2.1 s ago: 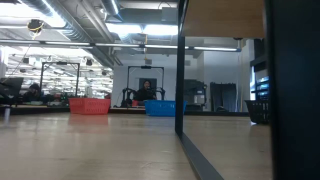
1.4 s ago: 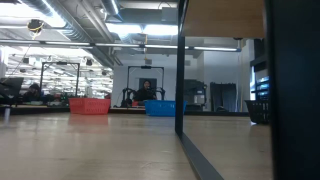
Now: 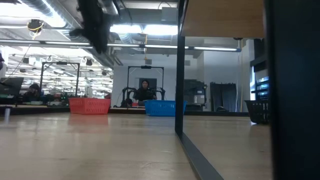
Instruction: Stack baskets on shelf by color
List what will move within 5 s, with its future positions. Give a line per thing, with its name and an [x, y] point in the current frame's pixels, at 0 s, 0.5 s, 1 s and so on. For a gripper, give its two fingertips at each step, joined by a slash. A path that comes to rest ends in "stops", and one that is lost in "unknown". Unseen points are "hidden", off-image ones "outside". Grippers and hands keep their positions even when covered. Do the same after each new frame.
red plastic basket: [90, 105] [90, 105] [90, 105] [90, 105] [91, 104] [92, 103] [102, 66] [118, 34] [134, 19] [140, 15] [141, 13]
robot's left gripper: [102, 52]/[105, 51] [100, 87]/[103, 87] [99, 95]/[101, 95] [99, 96]/[101, 97] [100, 105]/[102, 106] [100, 107]/[101, 107] [108, 71]/[108, 71] [119, 39]/[119, 39] [129, 32]/[129, 32] [133, 28]/[133, 28] [134, 26]/[134, 26]

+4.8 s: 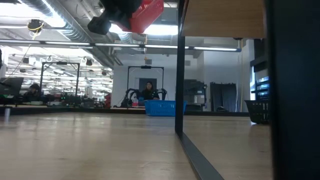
red plastic basket: [141, 14] [141, 12] [142, 12] [143, 12] [145, 14] [146, 15] [146, 16] [145, 26] [145, 33] [149, 31] hidden
robot's left gripper: [133, 27]/[133, 27] [133, 24]/[133, 24] [135, 21]/[135, 21] [141, 21]/[141, 21] [141, 24]/[141, 24] [142, 24]/[141, 25] [144, 21]/[143, 23] [147, 22]/[147, 24] [145, 15]/[145, 16] outside outside
robot's right gripper: outside outside [157, 5]/[159, 6] [157, 7]/[157, 7] [157, 7]/[157, 7] [157, 7]/[157, 7] [158, 9]/[158, 9] [158, 12]/[158, 12] [156, 22]/[156, 22] [166, 21]/[166, 21] outside

